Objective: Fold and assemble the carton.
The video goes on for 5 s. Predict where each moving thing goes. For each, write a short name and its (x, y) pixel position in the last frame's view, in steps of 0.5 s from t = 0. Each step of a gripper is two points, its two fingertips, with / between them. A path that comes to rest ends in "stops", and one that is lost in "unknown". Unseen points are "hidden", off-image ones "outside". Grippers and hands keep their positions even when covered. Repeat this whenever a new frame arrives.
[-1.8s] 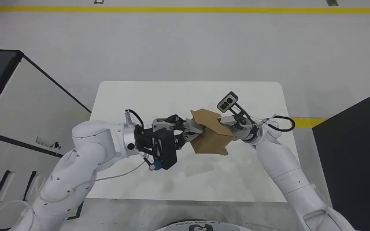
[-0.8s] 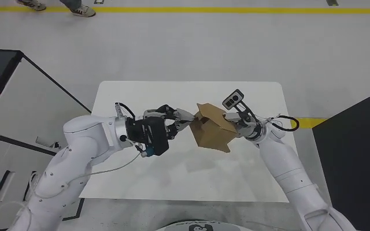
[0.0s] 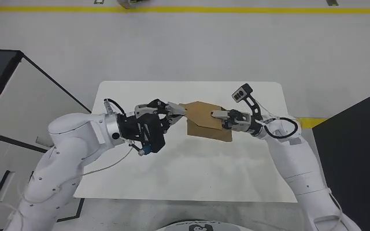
brown cardboard carton: (209, 121) (213, 120) (217, 119) (214, 118) (213, 121) (213, 122) (213, 122) (213, 124) (214, 126) stops
robot's left gripper: (187, 109)/(187, 109) (189, 109)/(189, 109) (190, 110)/(191, 110) (195, 115)/(195, 116) (199, 118)/(199, 118) (197, 117)/(197, 117) (199, 120)/(199, 120) (202, 123)/(202, 124) (204, 126)/(204, 126) (205, 127)/(205, 128) (207, 130)/(207, 131)
robot's right gripper: (209, 115)/(209, 116) (211, 116)/(211, 116) (216, 114)/(216, 114) (220, 112)/(220, 112) (220, 115)/(219, 115) (224, 118)/(223, 118) (223, 116)/(223, 117) (221, 119)/(220, 119) stops

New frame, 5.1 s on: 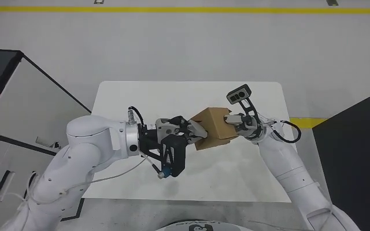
brown cardboard carton: (214, 128) (215, 129) (216, 130) (216, 128) (215, 128) (214, 128) (213, 129) (214, 126) (214, 126) (213, 125) (208, 124)
robot's left gripper: (208, 131)/(208, 131) (208, 131)/(208, 131) (209, 133)/(209, 133) (208, 131)/(208, 131) (209, 133)/(209, 133) (210, 133)/(210, 133) (210, 132)/(210, 132) (207, 126)/(207, 126) (198, 120)/(198, 121) (195, 117)/(195, 117) (168, 104)/(168, 105)
robot's right gripper: (221, 121)/(221, 121) (221, 123)/(220, 123) (221, 123)/(220, 123) (223, 120)/(222, 121) (222, 120)/(221, 120) (220, 120)/(220, 120) (218, 121)/(218, 121) (220, 119)/(219, 119) (222, 119)/(221, 119) (223, 119)/(222, 119) (211, 122)/(211, 122)

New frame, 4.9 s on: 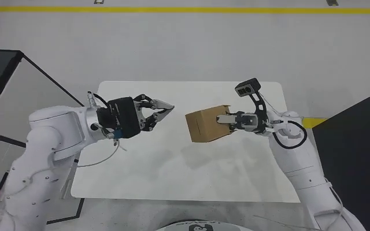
brown cardboard carton: (209, 124) (208, 123) (210, 116) (206, 114) (202, 109) (201, 110) (200, 113) (199, 115) (198, 122) (197, 126) (199, 127)
robot's left gripper: (175, 106)/(175, 106) (173, 91)/(179, 136) (130, 80)/(147, 133) (124, 83)/(141, 135) stops
robot's right gripper: (214, 120)/(214, 120) (210, 123)/(210, 123) (200, 122)/(200, 121) (198, 121)/(198, 121) (195, 121)/(195, 121) (194, 125)/(194, 125) (197, 126)/(197, 125) (195, 128)/(195, 127) (195, 134)/(195, 133) (195, 137)/(195, 137) (196, 138)/(196, 138)

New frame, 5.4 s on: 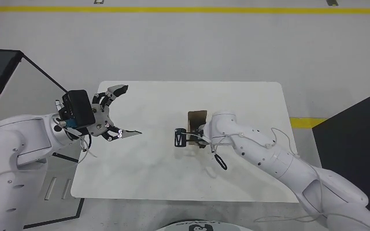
robot's left gripper: (124, 83)/(141, 135) (124, 83)/(141, 135) (124, 83)/(141, 135) (124, 83)/(141, 135) (124, 83)/(141, 135) (144, 102)/(155, 147) (150, 110)/(158, 131) (173, 127)/(174, 127) (177, 129)/(177, 129) (179, 128)/(179, 128) (181, 125)/(181, 125)
robot's right gripper: (196, 142)/(196, 134) (195, 149)/(198, 119) (197, 147)/(204, 113) (196, 143)/(206, 114) (202, 137)/(206, 119) (216, 124)/(215, 118) (214, 122)/(214, 120) (210, 122)/(210, 122) (211, 122)/(211, 122) (211, 124)/(211, 124) (209, 125)/(209, 125)

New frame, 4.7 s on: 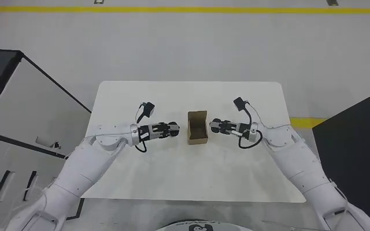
robot's left gripper: (180, 128)/(180, 128) (184, 127)/(184, 127) (191, 128)/(191, 128) (193, 129)/(193, 129) (194, 130)/(194, 130) (194, 130)/(194, 130) stops
robot's right gripper: (209, 125)/(209, 125) (208, 124)/(208, 125) (205, 125)/(205, 125) (202, 125)/(202, 125) (200, 127)/(201, 127) (200, 128)/(200, 128) (199, 129)/(199, 129) stops

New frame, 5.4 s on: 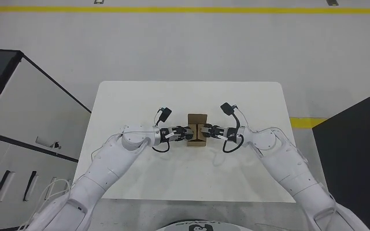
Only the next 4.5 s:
robot's left gripper: (193, 133)/(193, 133) (193, 132)/(193, 132) (188, 133)/(193, 128) (180, 140)/(189, 126) (187, 148)/(196, 134) (189, 144)/(197, 130) (185, 134)/(191, 120) (184, 130)/(188, 115) (177, 129)/(181, 117) (179, 125)/(179, 125)
robot's right gripper: (201, 130)/(201, 130) (202, 129)/(202, 129) (214, 122)/(216, 127) (221, 114)/(219, 123) (215, 101)/(212, 112) (207, 102)/(205, 114) (209, 107)/(207, 121) (208, 113)/(205, 127) (215, 109)/(210, 122) (215, 109)/(210, 122)

